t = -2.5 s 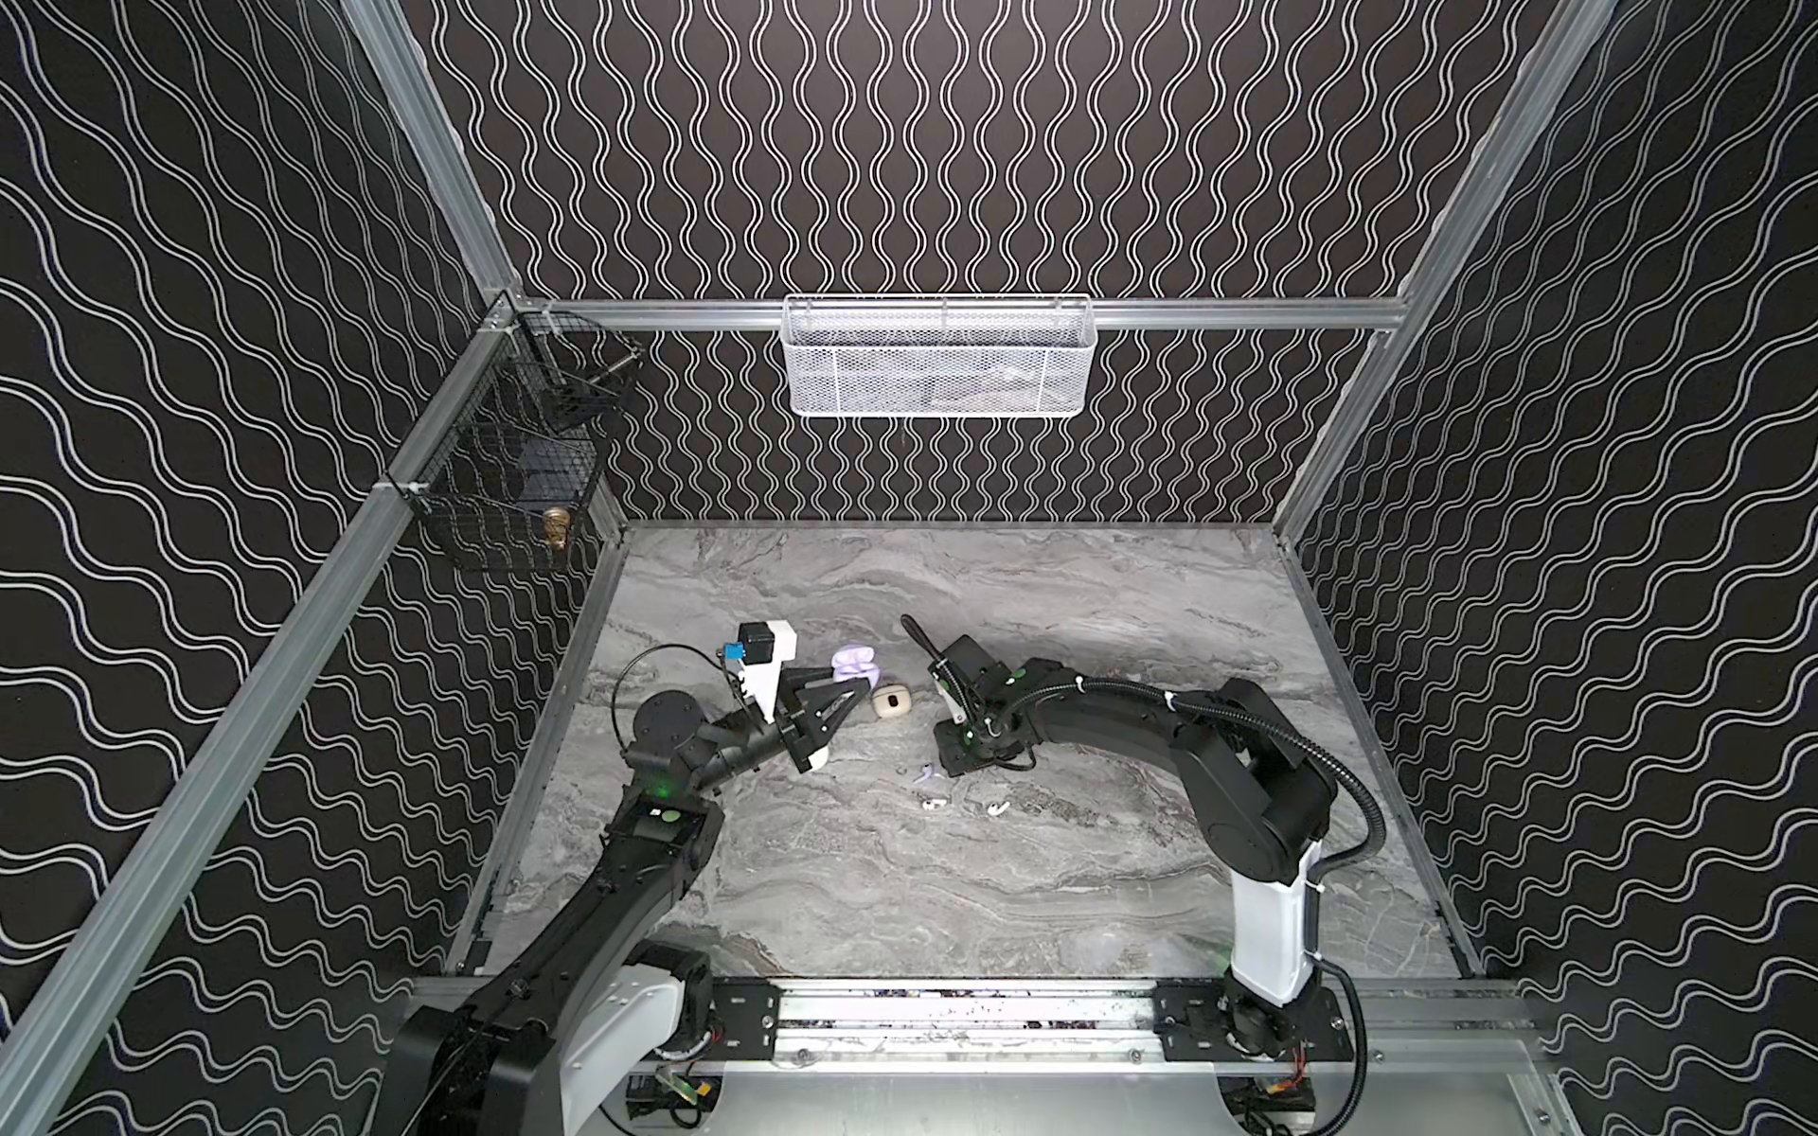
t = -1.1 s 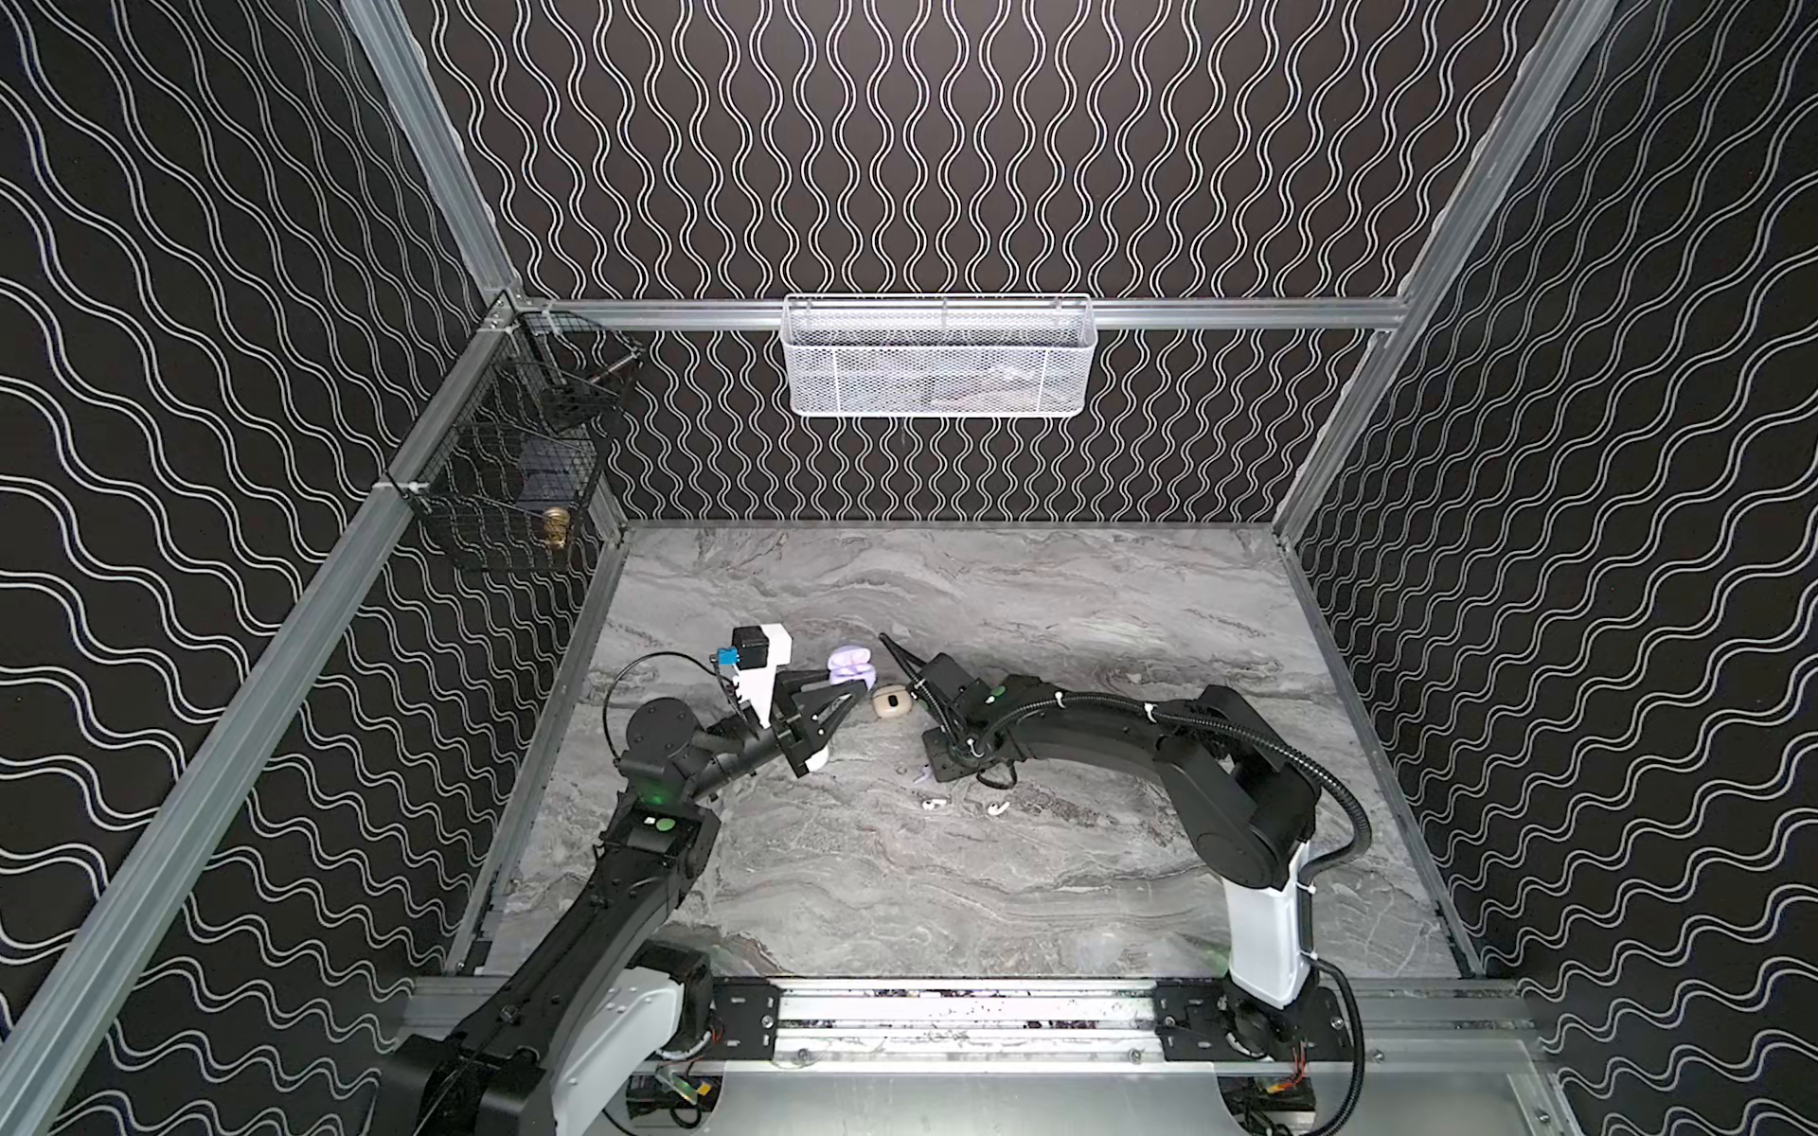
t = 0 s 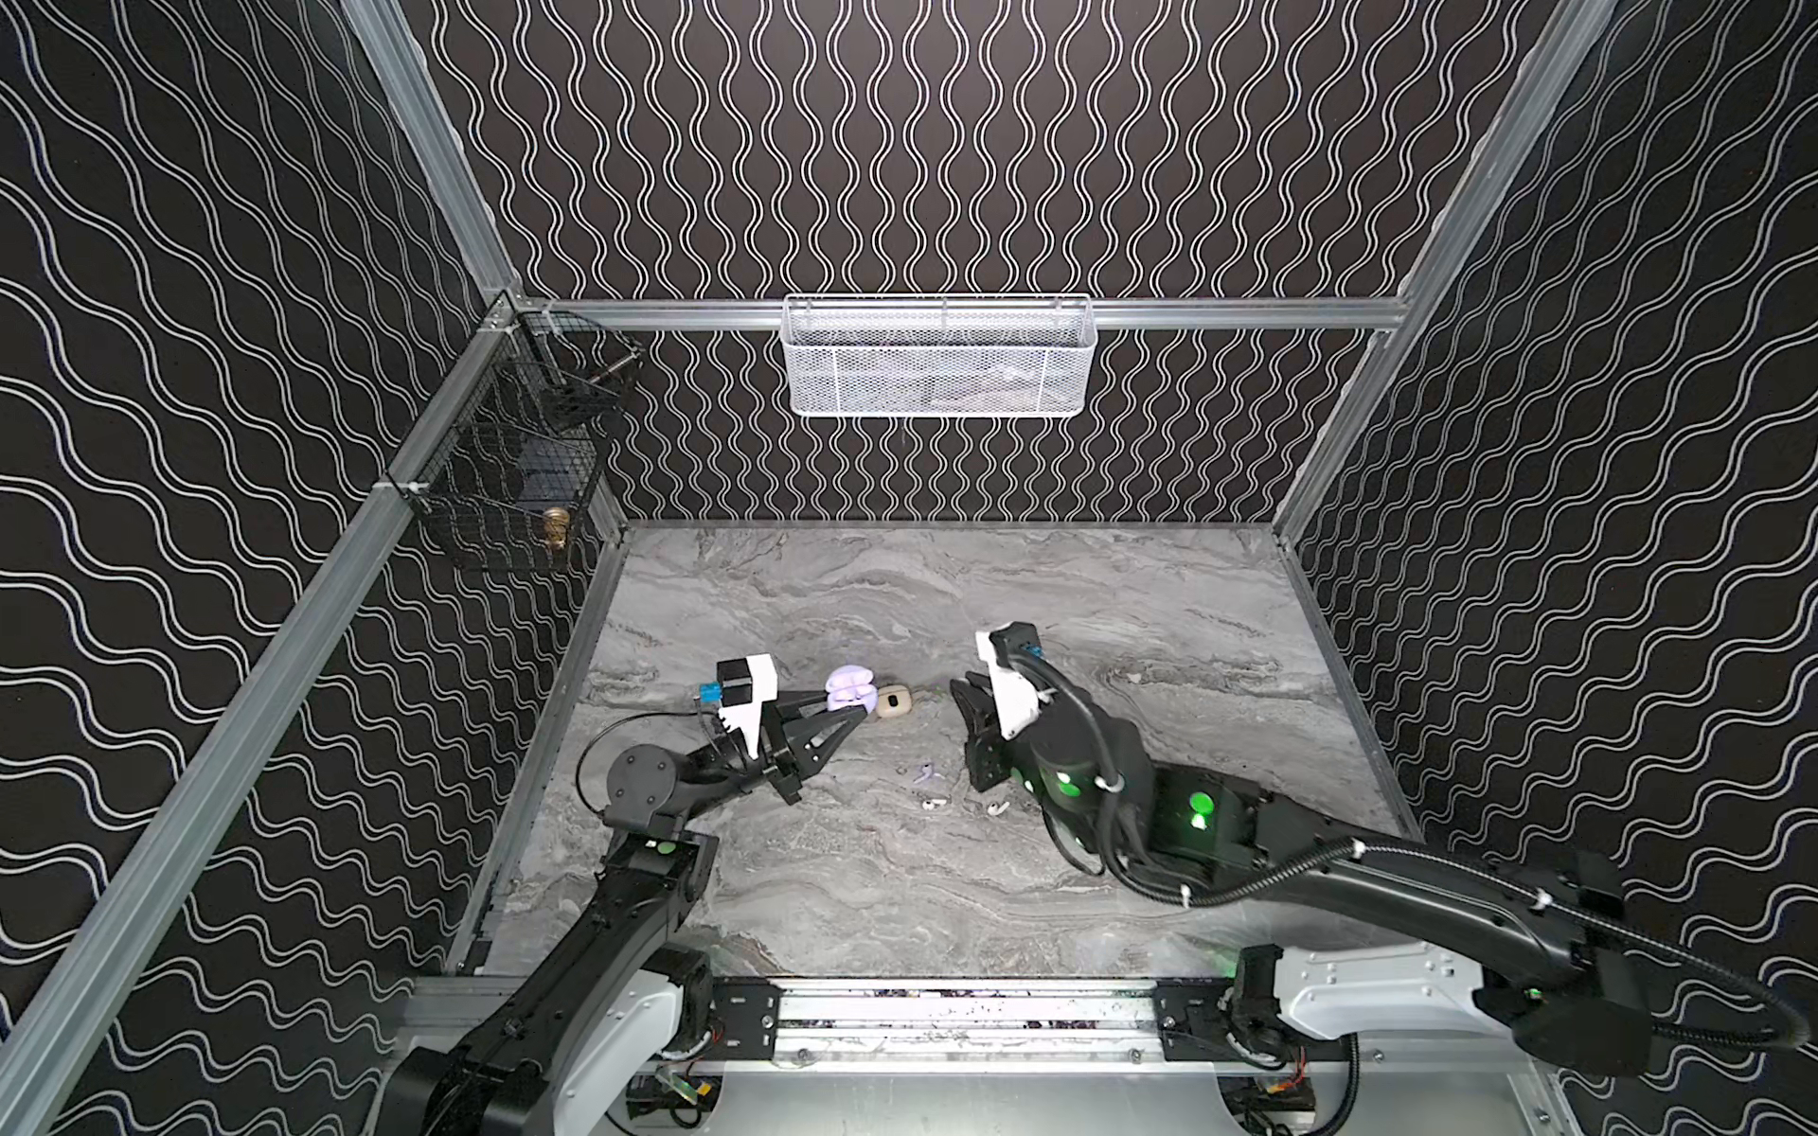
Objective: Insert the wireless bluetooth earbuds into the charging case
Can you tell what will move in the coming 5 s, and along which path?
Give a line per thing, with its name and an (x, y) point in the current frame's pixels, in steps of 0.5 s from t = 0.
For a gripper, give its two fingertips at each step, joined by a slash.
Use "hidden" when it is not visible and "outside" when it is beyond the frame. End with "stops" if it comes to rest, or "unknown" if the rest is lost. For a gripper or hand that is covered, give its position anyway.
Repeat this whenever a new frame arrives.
purple charging case: (849, 687) (851, 703) (851, 717) stops
robot's left gripper: (857, 696)/(861, 707) (857, 709)/(861, 722) (859, 727)/(862, 741) stops
robot's right gripper: (954, 683)/(964, 678) (912, 709)/(922, 700) (882, 734)/(892, 723) (854, 745)/(863, 733) (859, 723)/(868, 712) (850, 728)/(857, 718) (856, 738)/(863, 729) (847, 754)/(858, 734) (851, 767)/(887, 711) (842, 747)/(883, 694) (864, 740)/(901, 700)

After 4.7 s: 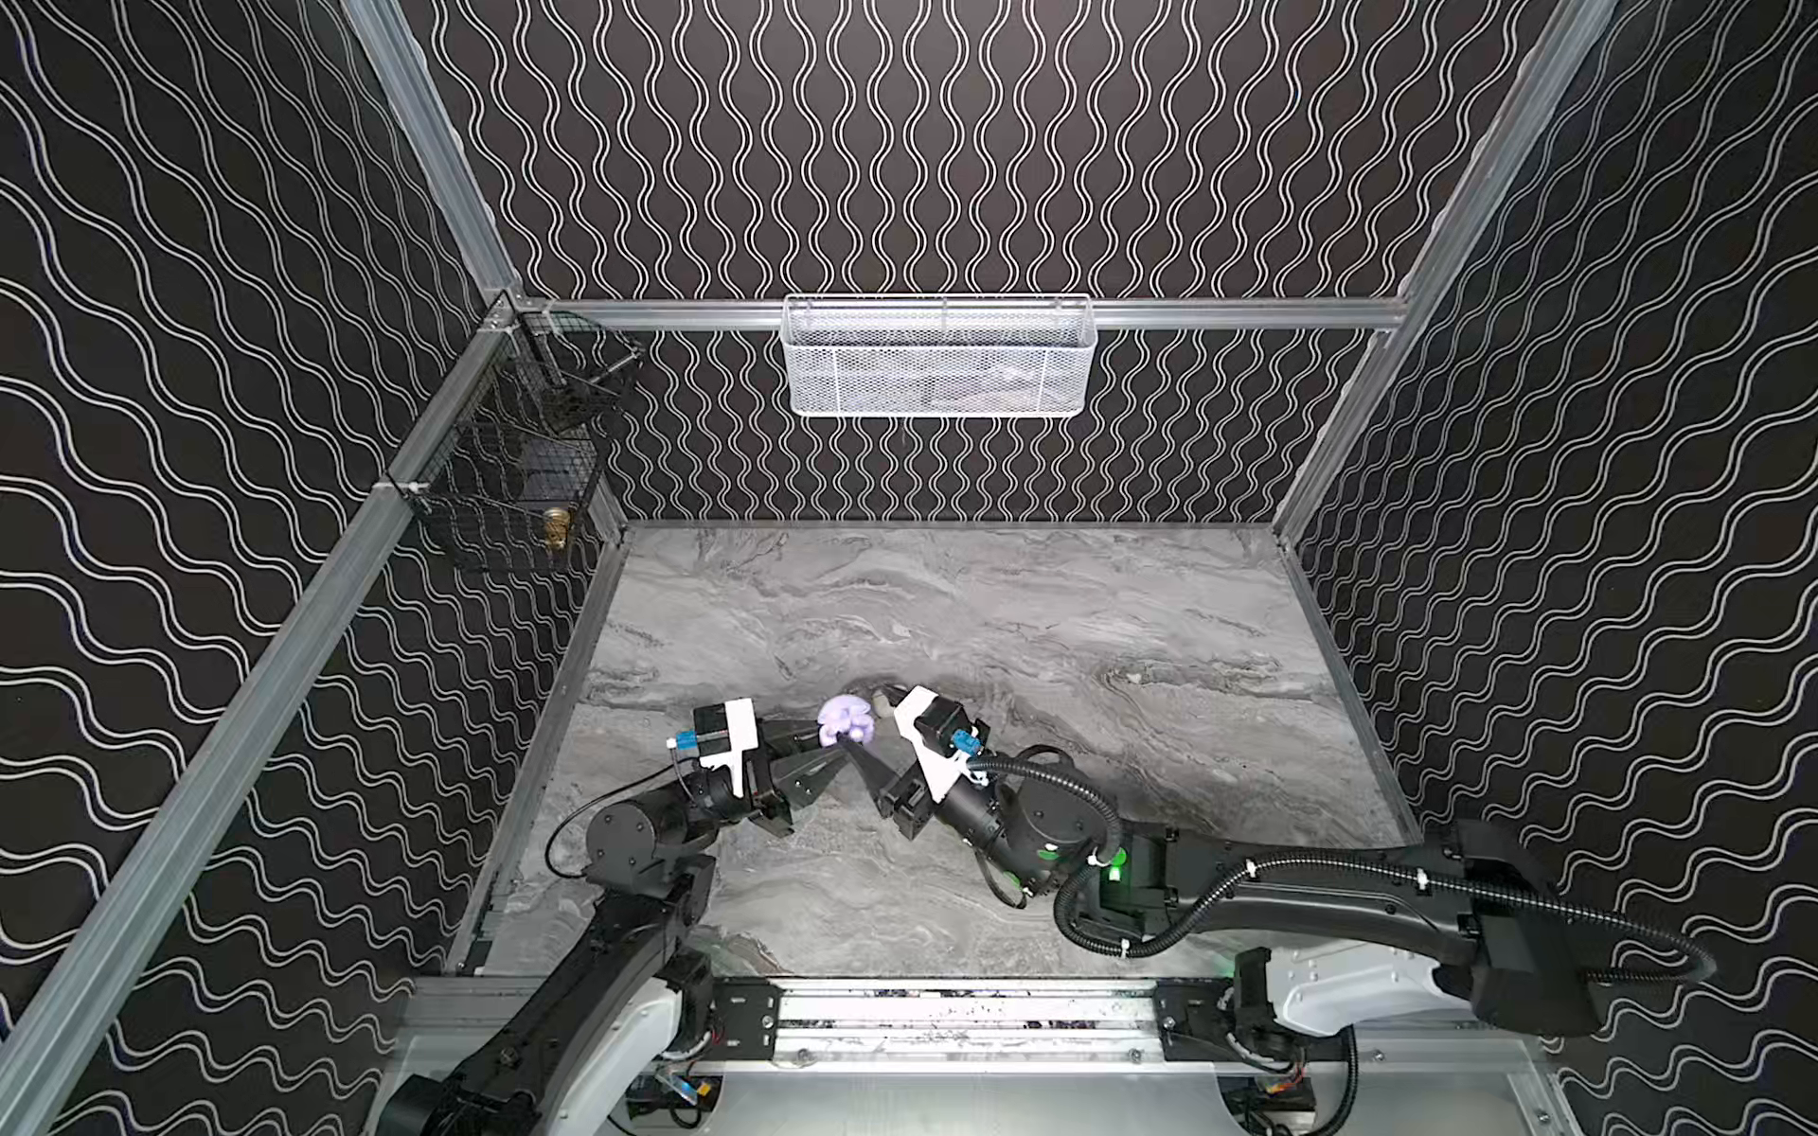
purple charging case: (844, 719) (844, 719) (837, 699) (829, 679) (823, 676) (821, 676) (814, 671) (799, 666) (798, 667) (815, 682) (819, 701)
purple earbud: (855, 733) (855, 730) (850, 708) (844, 684) (837, 679) (835, 679) (828, 674) (810, 668) (809, 670) (829, 684) (833, 706)
robot's left gripper: (853, 726)/(857, 741) (851, 725)/(855, 740) (851, 726)/(855, 740) (834, 686)/(842, 696) (826, 682)/(834, 690) (825, 682)/(834, 690) (817, 676)/(826, 682) (800, 672)/(810, 677) (803, 675)/(813, 680) (820, 689)/(829, 697) (828, 707)/(835, 718)
robot's right gripper: (841, 737)/(881, 692) (869, 739)/(906, 699) (895, 727)/(913, 706) (942, 732)/(968, 718) (910, 782)/(939, 773) (896, 778)/(926, 770) (895, 772)/(924, 763) (891, 772)/(915, 763) (901, 767)/(911, 763) (922, 736)/(930, 734) (916, 699)/(924, 696)

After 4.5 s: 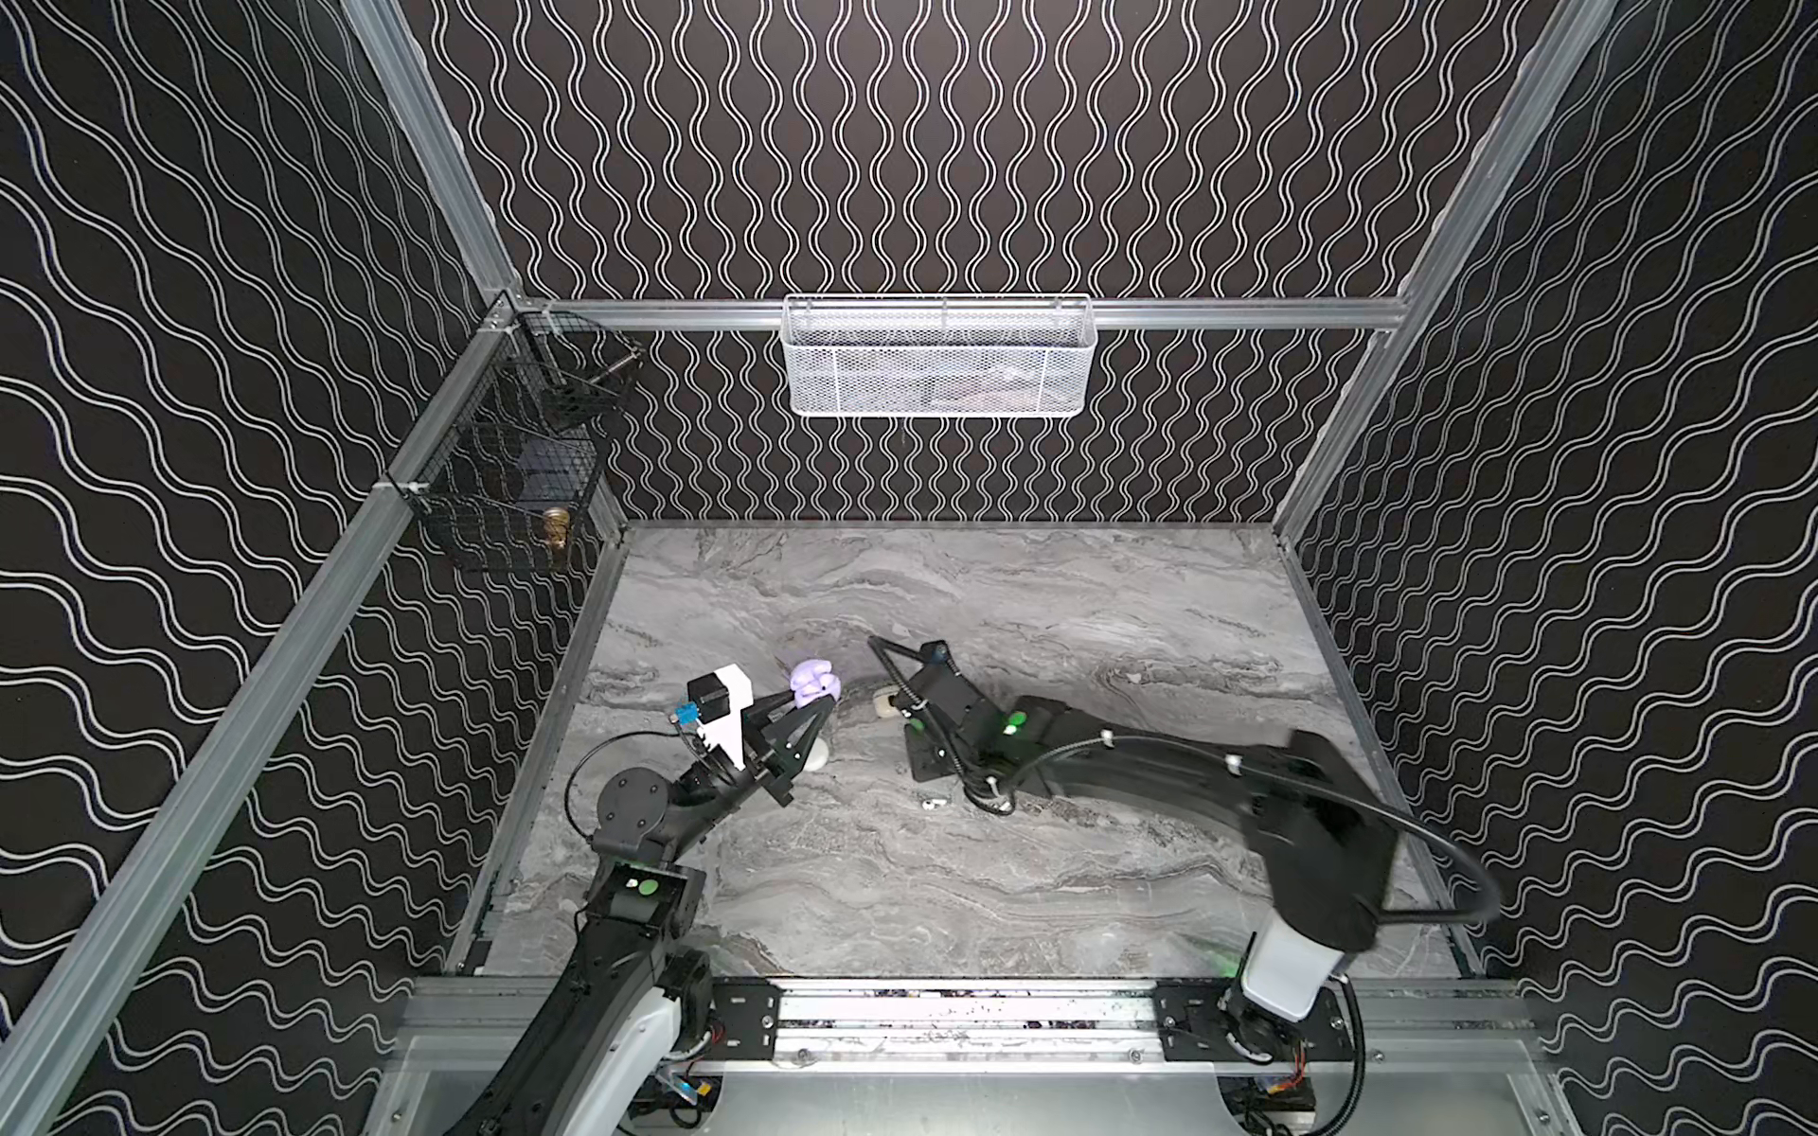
purple charging case: (815, 682) (819, 701) (818, 712) (815, 715) (815, 716) (818, 716) (819, 716) (821, 716) (821, 721) (824, 726) (859, 732)
purple earbud: (829, 684) (833, 706) hidden hidden hidden hidden hidden (832, 724) (832, 727) hidden (872, 742)
purple earbud: hidden hidden hidden hidden hidden (810, 730) (811, 730) (812, 730) (813, 736) (817, 740) (851, 745)
robot's left gripper: (820, 689)/(829, 697) (828, 707)/(835, 718) (829, 717)/(836, 730) (828, 718)/(835, 731) (829, 720)/(835, 733) (830, 720)/(836, 733) (831, 722)/(837, 736) (831, 720)/(837, 733) (834, 728)/(839, 742) (839, 728)/(844, 742) (851, 736)/(855, 751)
robot's right gripper: (922, 736)/(930, 734) (916, 699)/(924, 696) (841, 698)/(850, 692) (797, 716)/(805, 709) (807, 712)/(816, 706) (816, 711)/(824, 706) (806, 730)/(828, 712) (835, 730)/(857, 712) (840, 718)/(855, 707) (824, 720)/(838, 709) (891, 689)/(911, 677)

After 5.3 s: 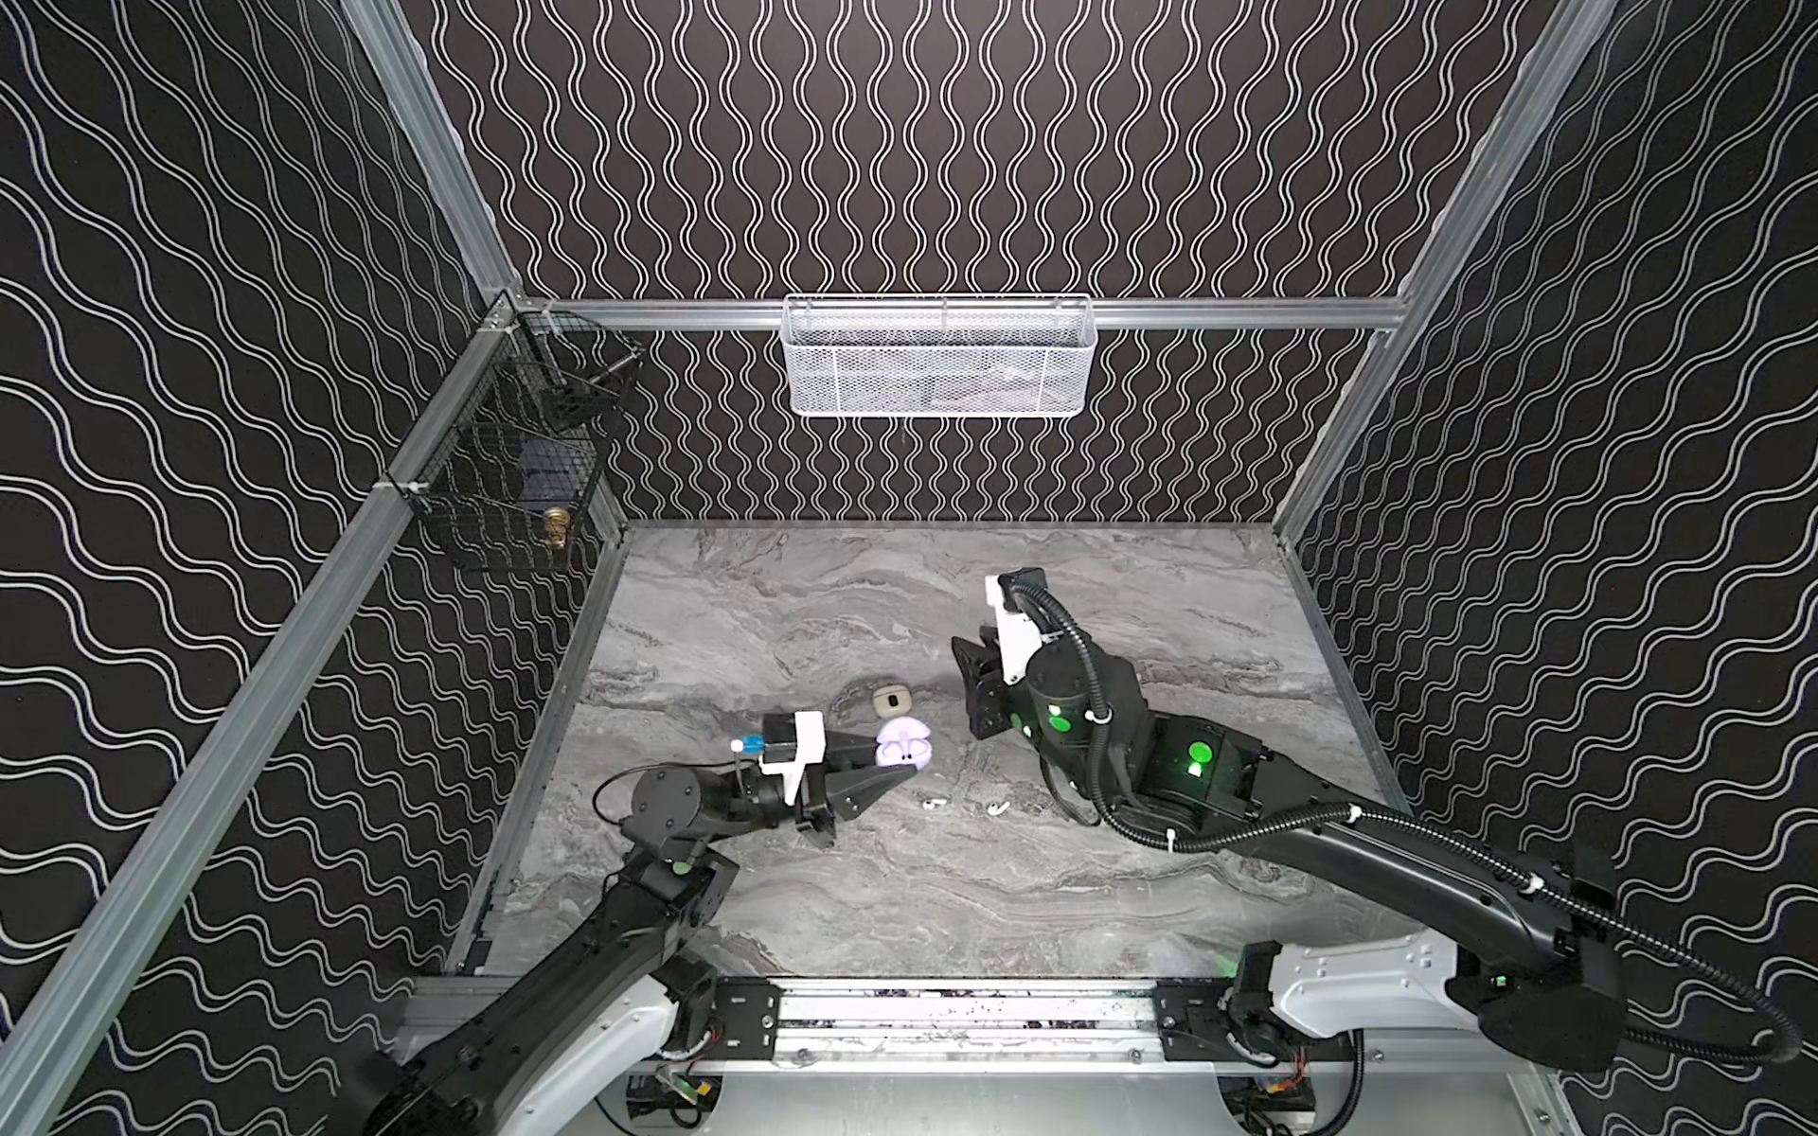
purple charging case: (903, 744) (919, 758) (930, 769) (932, 753) (966, 705) (968, 716) (961, 717) (957, 719) hidden hidden hidden
purple earbud: (895, 755) (912, 770) (926, 781) hidden hidden hidden hidden hidden hidden hidden hidden
robot's left gripper: (910, 749)/(912, 765) (942, 765)/(945, 780) (936, 774)/(940, 788) (930, 756)/(935, 770) (967, 709)/(975, 715) (970, 723)/(979, 726) (908, 670)/(965, 685) (709, 754)/(779, 733) (651, 780)/(716, 738) stops
robot's right gripper: (952, 643)/(977, 633) (921, 710)/(942, 692) (903, 733)/(918, 722) (958, 769)/(967, 762) (1041, 735)/(1074, 727) (1022, 763)/(1062, 752) (990, 748)/(1048, 724) (860, 753)/(910, 700) (803, 753)/(842, 697) (801, 777)/(828, 729) (799, 764)/(814, 737)

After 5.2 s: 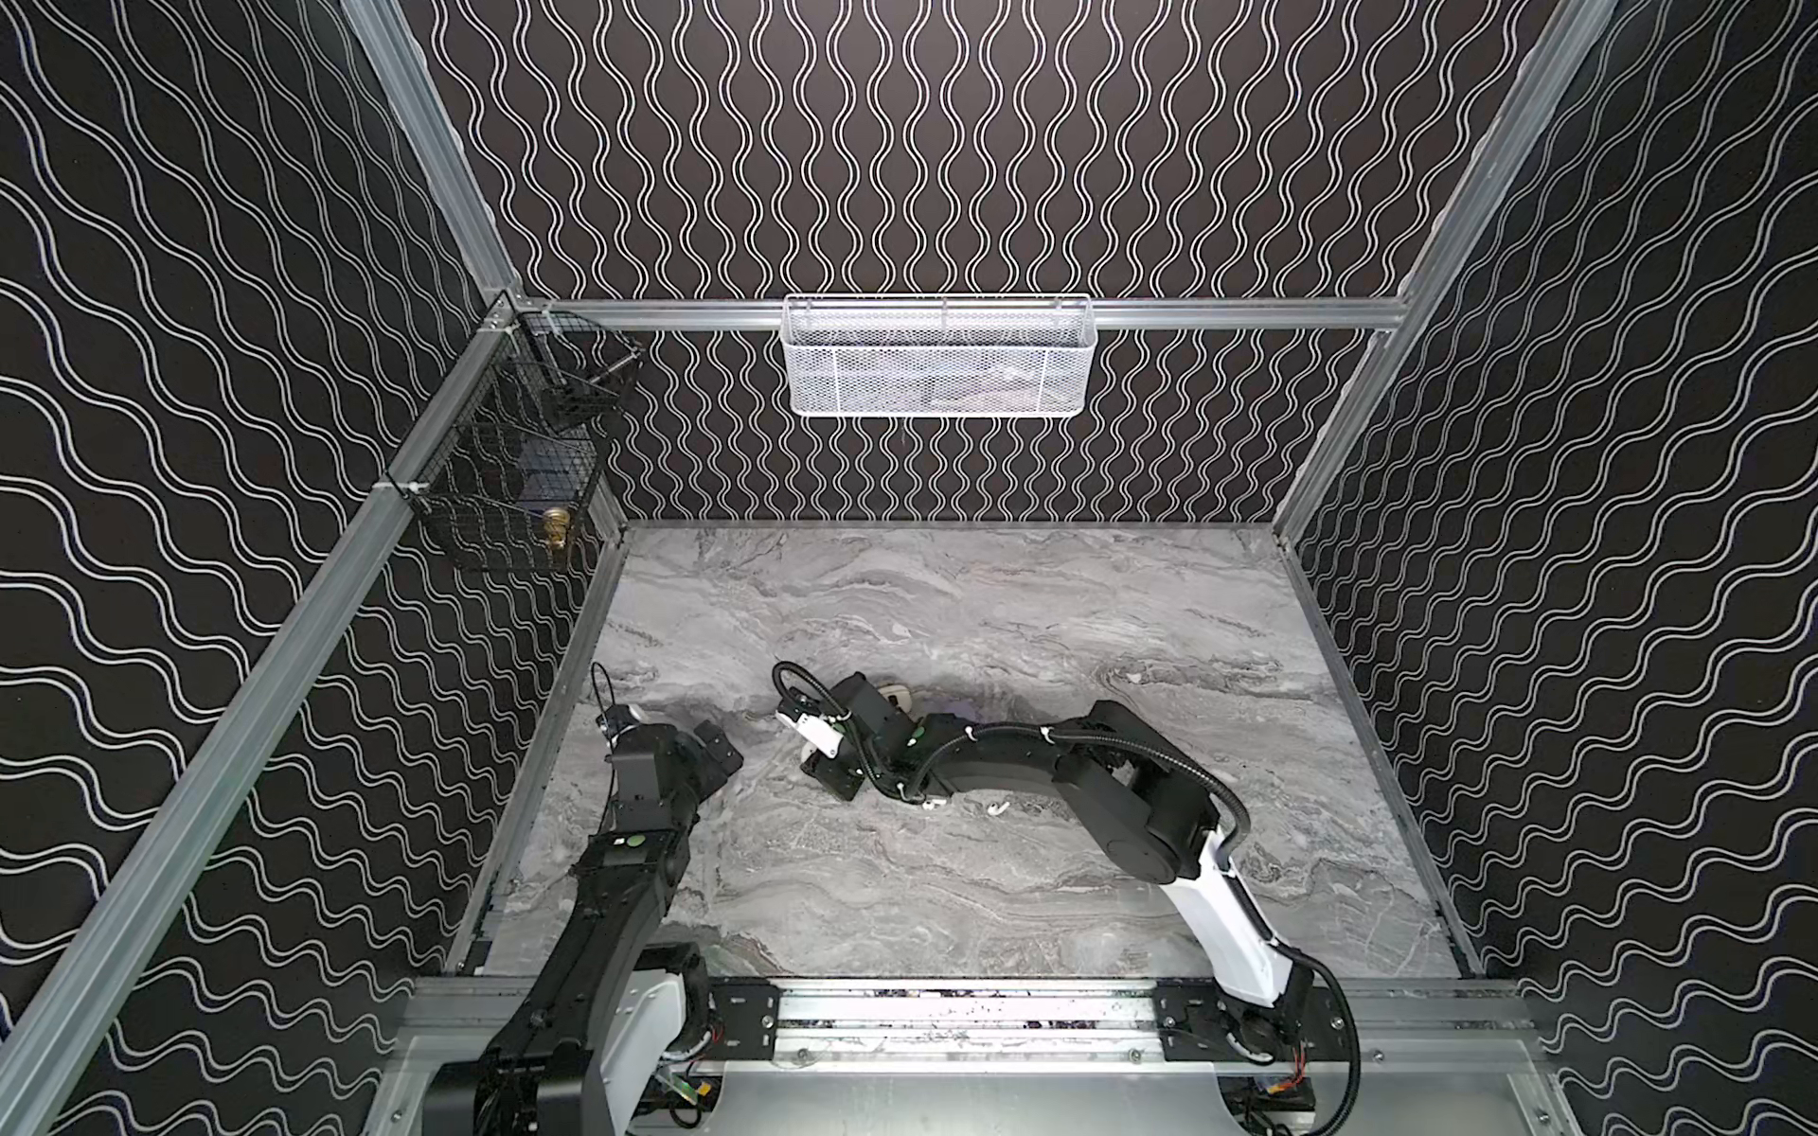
white charging case: (812, 753) (864, 684) (912, 656) (935, 658) (936, 668) (932, 669) (932, 667) (935, 669) (939, 693) (932, 725) (939, 736)
robot's left gripper: (665, 775)/(719, 731) (699, 686)/(747, 664) (786, 622)/(816, 627) (877, 656)/(904, 679) (911, 666)/(932, 694) (927, 669)/(936, 680) (930, 667)/(942, 680) (936, 669)/(943, 676) (936, 691)/(942, 702) (929, 734)/(934, 748) (939, 749)/(943, 763)
robot's right gripper: (806, 763)/(821, 739) (852, 700)/(869, 666) (897, 669)/(917, 634) (918, 674)/(939, 638) (920, 686)/(940, 648) (912, 683)/(930, 647) (912, 682)/(929, 646) (914, 681)/(930, 645) (930, 718)/(960, 658) (967, 760)/(995, 701) (953, 755)/(979, 697)

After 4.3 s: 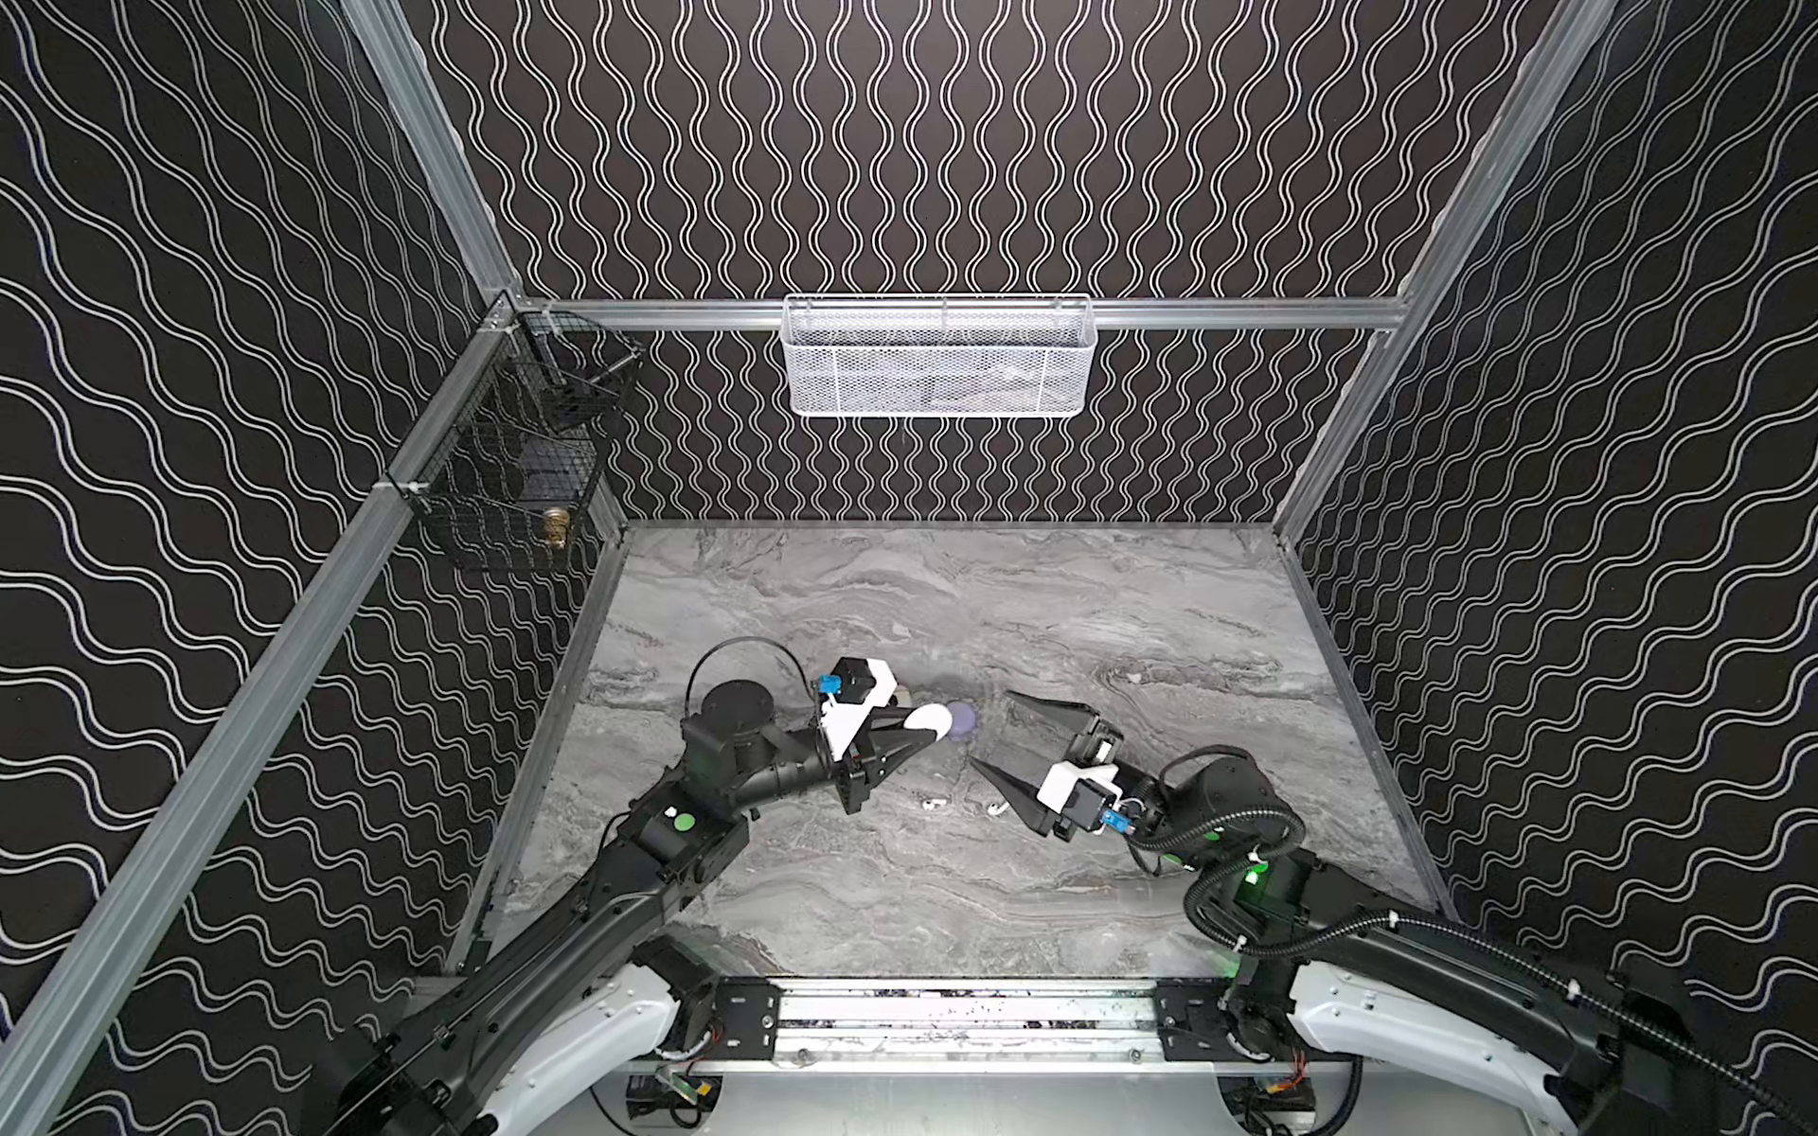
white charging case: (929, 721) (936, 732) (943, 742) (944, 745) (920, 721) (896, 697) (886, 687) stops
robot's left gripper: (926, 720)/(933, 732) (935, 744)/(939, 758) (938, 742)/(942, 757) (945, 756)/(949, 771) (897, 691)/(903, 702) (881, 690)/(887, 701) stops
robot's right gripper: (974, 758)/(1005, 697) (958, 757)/(984, 698) (945, 746)/(972, 689) (955, 677)/(996, 628) (1058, 604)/(1103, 594) (990, 767)/(1031, 755) (962, 790)/(1000, 777) (961, 816)/(999, 802) (950, 845)/(990, 828) (949, 851)/(983, 837) (951, 834)/(988, 819)

